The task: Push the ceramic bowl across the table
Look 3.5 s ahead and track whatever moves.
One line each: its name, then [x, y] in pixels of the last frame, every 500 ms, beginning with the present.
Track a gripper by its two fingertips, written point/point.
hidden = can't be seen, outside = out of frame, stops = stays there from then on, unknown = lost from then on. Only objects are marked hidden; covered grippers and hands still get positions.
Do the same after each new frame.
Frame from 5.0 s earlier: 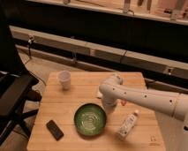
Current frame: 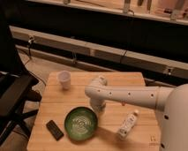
green ceramic bowl: [81, 124] [81, 124] [80, 124] [80, 124] [78, 126] [77, 127] [75, 129] [73, 130]
robot's right gripper: [98, 117]/[97, 116] [98, 117]/[97, 116] [97, 117]/[97, 116] [97, 117]/[96, 117] [96, 118]/[95, 117] [94, 119]/[93, 119] [93, 123]/[92, 122] [93, 122]/[92, 122]

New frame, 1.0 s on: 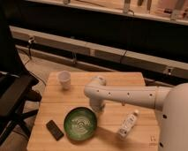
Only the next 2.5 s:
green ceramic bowl: [80, 124] [80, 124] [78, 126] [77, 127] [75, 129] [73, 130]
robot's right gripper: [97, 117]/[97, 116] [97, 117]/[96, 117] [96, 118]/[95, 117] [94, 119]/[93, 119] [93, 123]/[92, 122] [93, 122]/[92, 122]

